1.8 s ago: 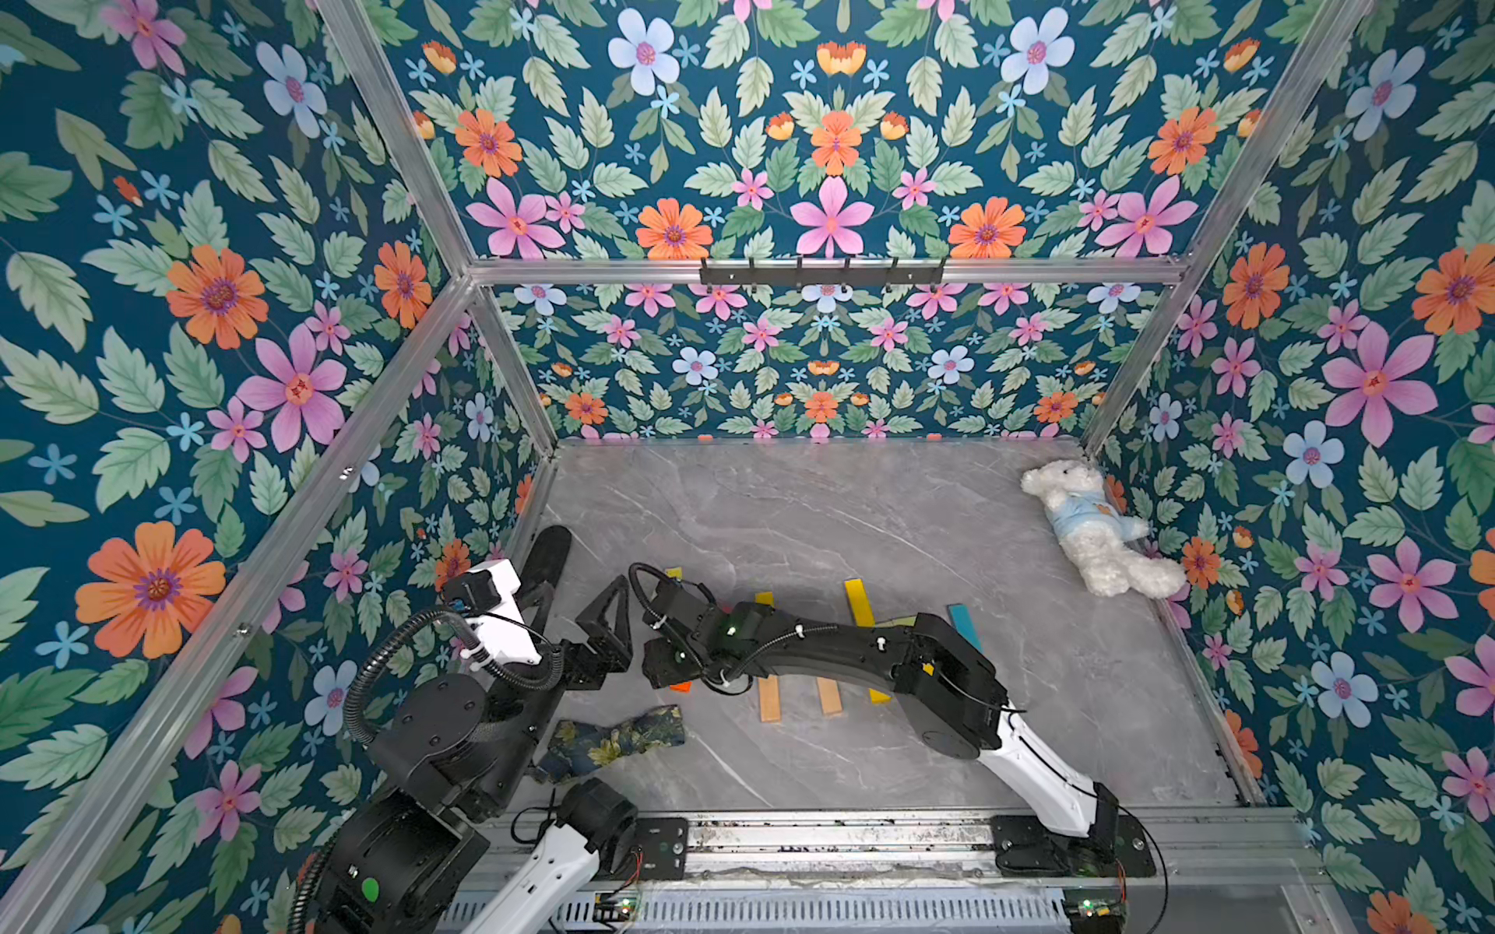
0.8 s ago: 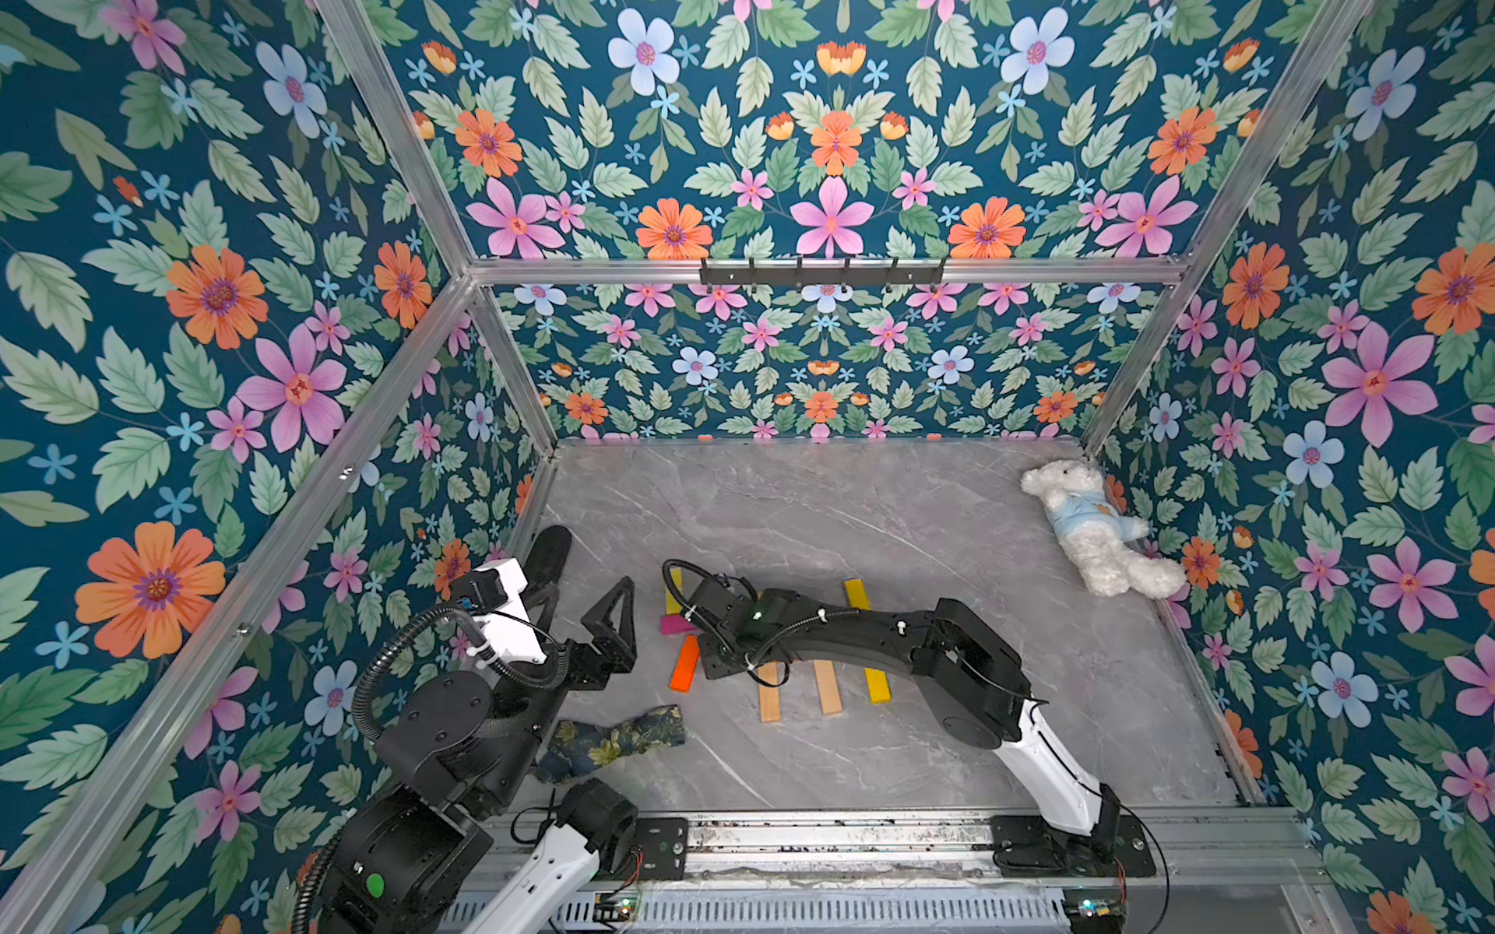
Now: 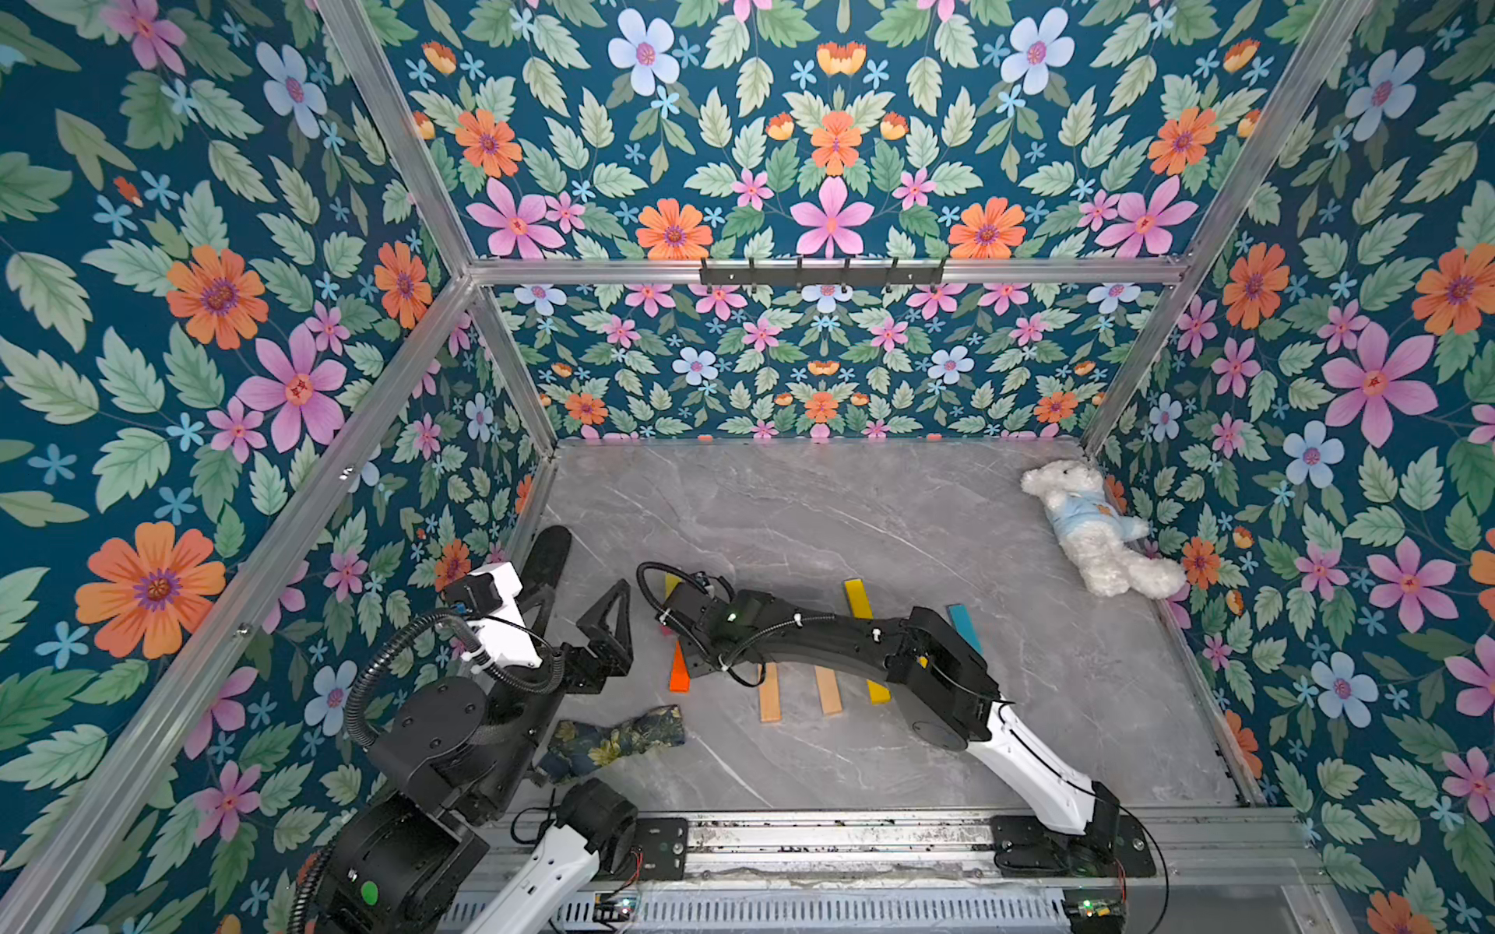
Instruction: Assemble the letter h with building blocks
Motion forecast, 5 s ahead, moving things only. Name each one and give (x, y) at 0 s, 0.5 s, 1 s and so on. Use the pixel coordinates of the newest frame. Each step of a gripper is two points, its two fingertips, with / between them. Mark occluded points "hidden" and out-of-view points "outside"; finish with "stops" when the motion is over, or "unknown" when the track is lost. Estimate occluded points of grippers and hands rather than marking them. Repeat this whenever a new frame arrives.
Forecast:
left gripper: (547, 586)/(626, 577) (544, 586)/(624, 577) (542, 587)/(621, 579) (540, 590)/(619, 583) (540, 591)/(618, 584) (540, 591)/(617, 584) (549, 593)/(626, 586) (578, 591)/(653, 584) stops
right gripper: (689, 670)/(698, 668) (682, 670)/(691, 668) (684, 696)/(694, 693) (681, 713)/(690, 711) (675, 709)/(684, 707) (670, 708)/(680, 705) (703, 689)/(720, 687) (881, 642)/(917, 640) (940, 632)/(979, 629) (944, 633)/(975, 630) (897, 634)/(923, 630)

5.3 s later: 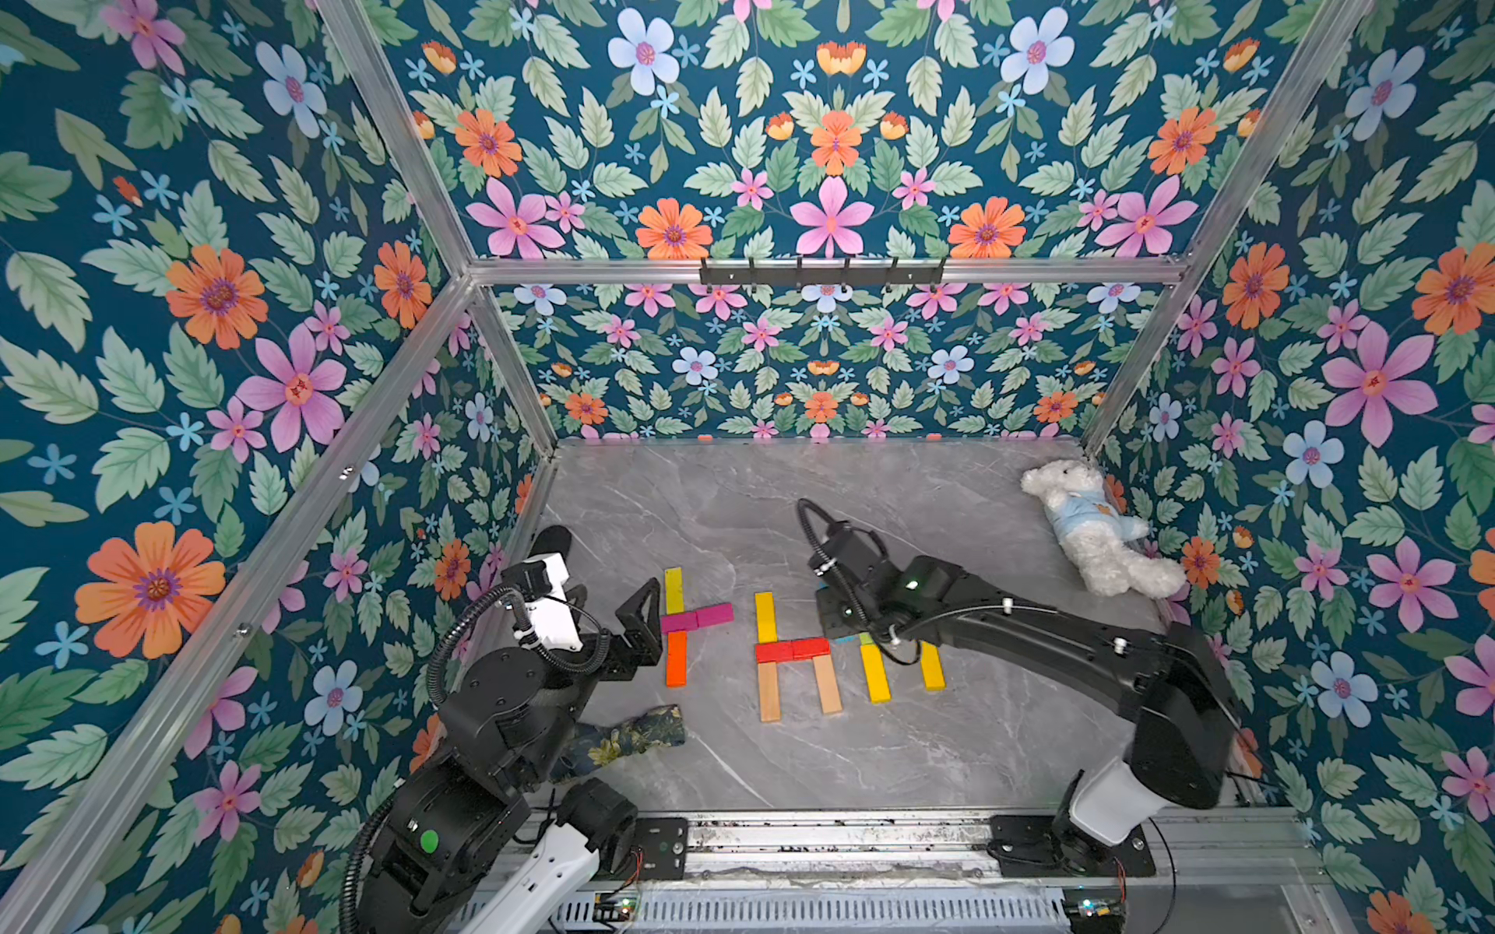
right gripper: (825, 635)/(850, 630) (713, 672)/(740, 668) (713, 684)/(743, 677) (713, 675)/(743, 670) (710, 671)/(740, 666) (708, 665)/(738, 660) (707, 664)/(738, 659) (706, 662)/(738, 657) (705, 659)/(739, 655) (697, 658)/(731, 653) (682, 672)/(694, 668)

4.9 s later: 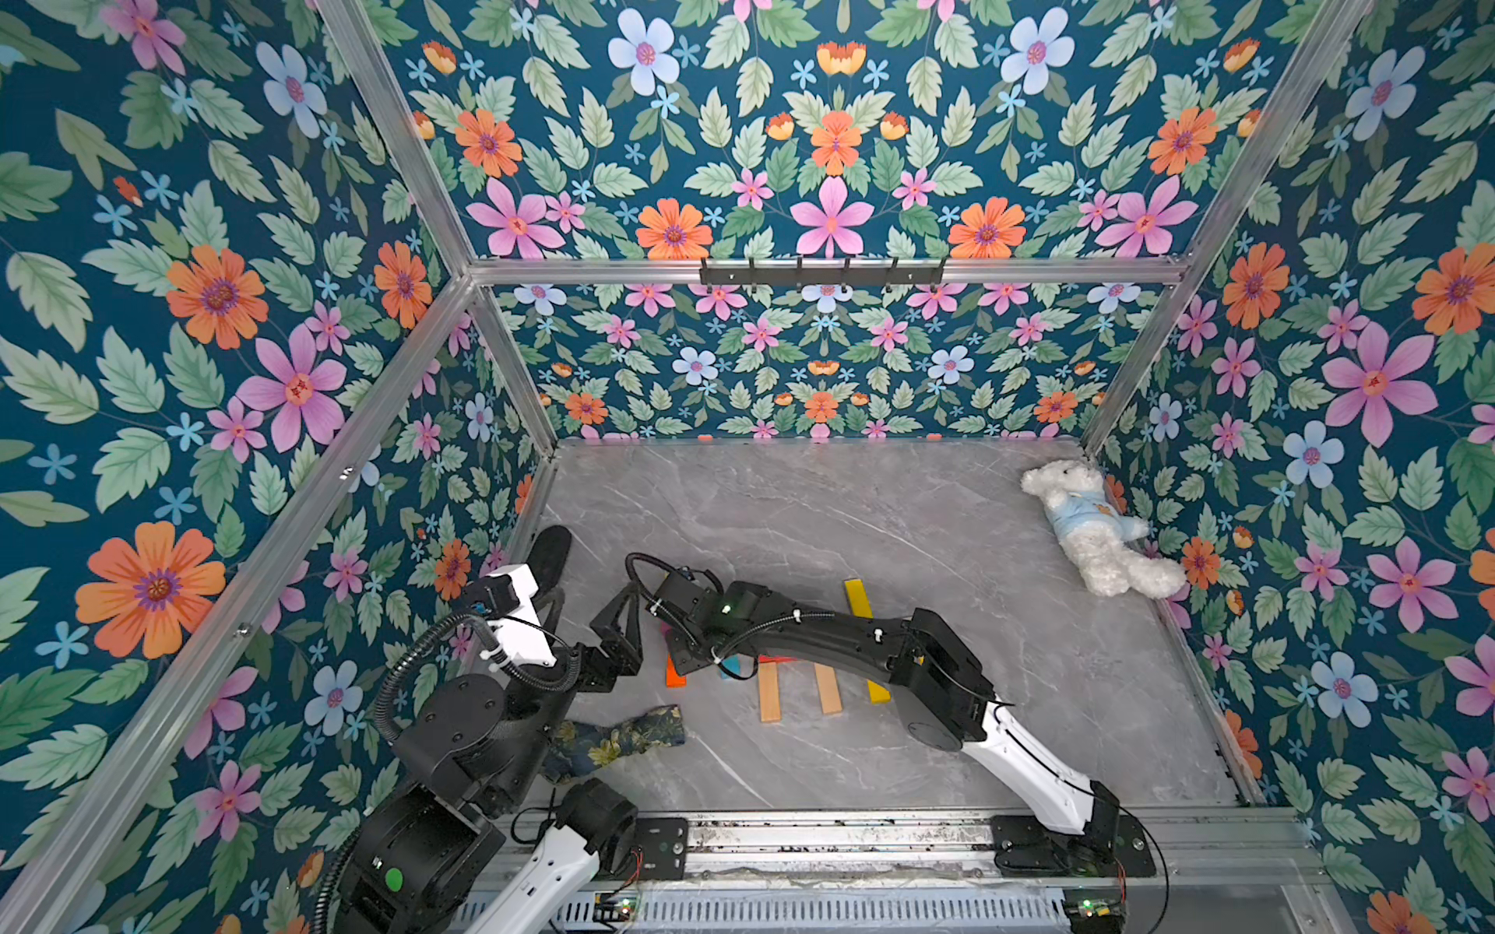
left gripper: (561, 588)/(635, 581) (561, 588)/(635, 581) (561, 588)/(635, 581) (561, 588)/(637, 581) (562, 590)/(639, 583) (591, 593)/(661, 586) (598, 584)/(651, 571) (592, 570)/(634, 576) (597, 569)/(638, 585) (599, 559)/(640, 566) (596, 555)/(635, 559)
right gripper: (682, 672)/(694, 668) (682, 672)/(694, 668) (682, 671)/(694, 666) (683, 665)/(695, 660) (723, 645)/(736, 640) (846, 601)/(884, 611) (926, 593)/(968, 610) (953, 599)/(995, 622) (962, 599)/(1004, 626) (980, 579)/(1021, 607) (1005, 574)/(1041, 593)

